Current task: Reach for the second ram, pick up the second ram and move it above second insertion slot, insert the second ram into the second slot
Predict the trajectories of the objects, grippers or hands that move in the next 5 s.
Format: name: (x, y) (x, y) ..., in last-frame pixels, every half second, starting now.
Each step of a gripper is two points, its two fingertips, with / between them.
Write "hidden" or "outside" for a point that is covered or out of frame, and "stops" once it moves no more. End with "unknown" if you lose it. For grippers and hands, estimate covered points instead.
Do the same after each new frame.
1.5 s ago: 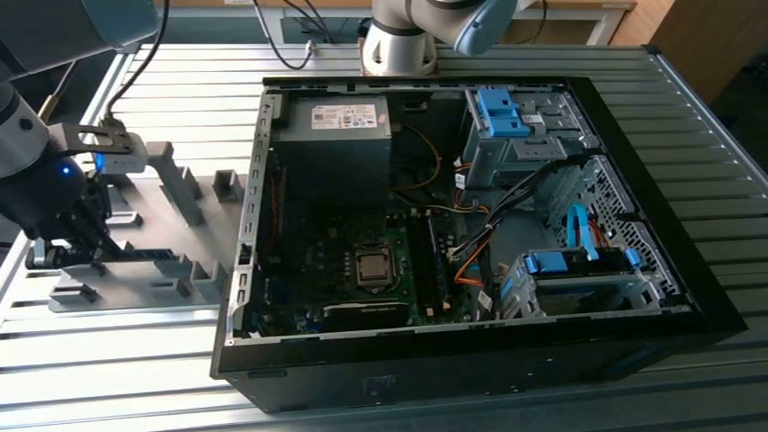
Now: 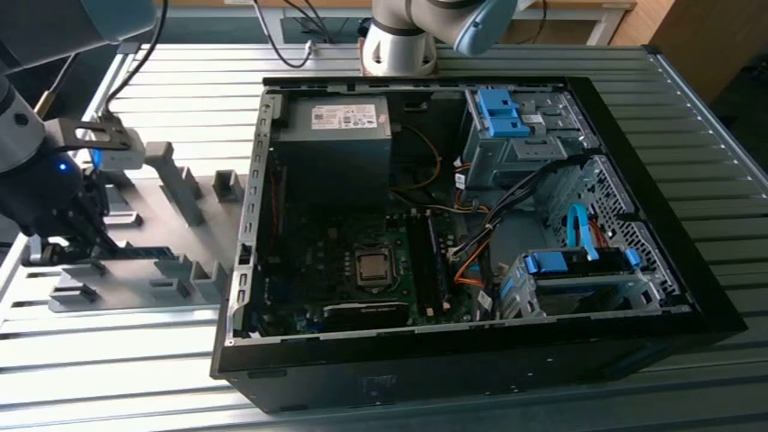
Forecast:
green RAM stick: (114, 254) (113, 253) (111, 251) (110, 249) (109, 248) (108, 247) (107, 246) stops
gripper: (110, 260)/(109, 263) (109, 259)/(108, 262) (108, 258)/(106, 260) (105, 256)/(104, 258) (104, 254)/(103, 257) (103, 254)/(102, 257) (102, 253)/(101, 255) stops

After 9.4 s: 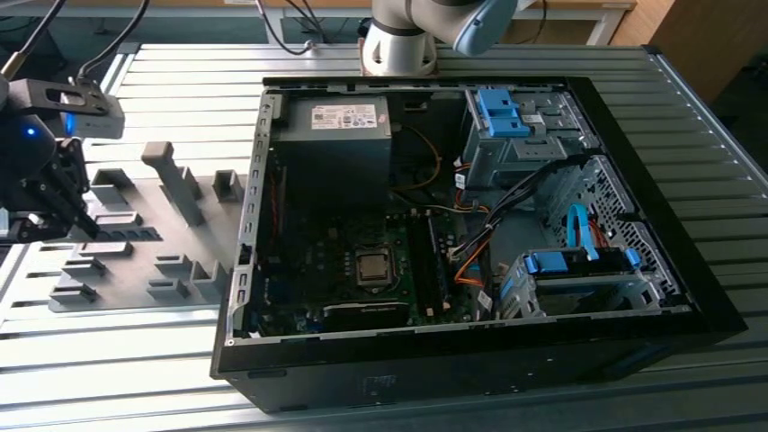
green RAM stick: (97, 235) (97, 235) (97, 234) (96, 233) (95, 232) (94, 231) (92, 228) (90, 226) (87, 224) (84, 220) (79, 216)
gripper: (91, 242)/(90, 245) (90, 242)/(89, 245) (89, 241)/(88, 244) (89, 240)/(88, 243) (88, 240)/(87, 243) (86, 238)/(85, 241) (84, 236)/(83, 239) (82, 234)/(81, 237) (80, 232)/(78, 235) (76, 228)/(74, 231) (71, 224)/(70, 227)

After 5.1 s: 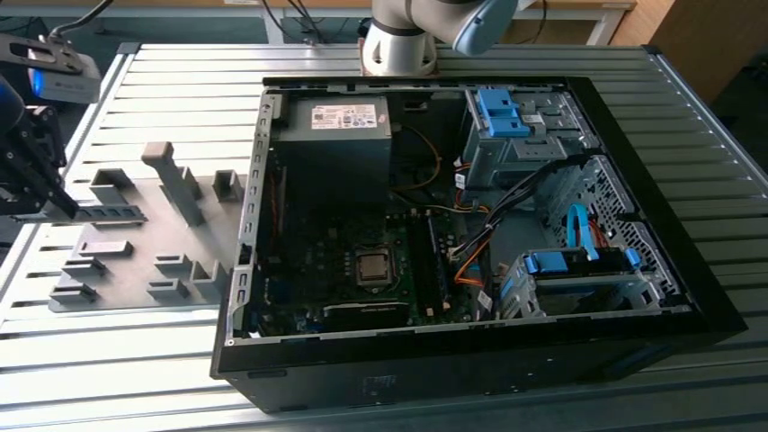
green RAM stick: (78, 215) (70, 206) (64, 201) (60, 196) (55, 192) (50, 186) (44, 180) (38, 174) (33, 169) (28, 163) (24, 158)
gripper: (70, 223)/(69, 226) (65, 218)/(63, 221) (57, 211)/(55, 214) (52, 206)/(50, 209) (47, 202)/(45, 205) (42, 197)/(40, 201) (36, 192)/(34, 195) (28, 185)/(26, 188) (19, 176)/(17, 180) (13, 171)/(11, 174) (12, 169)/(10, 173)

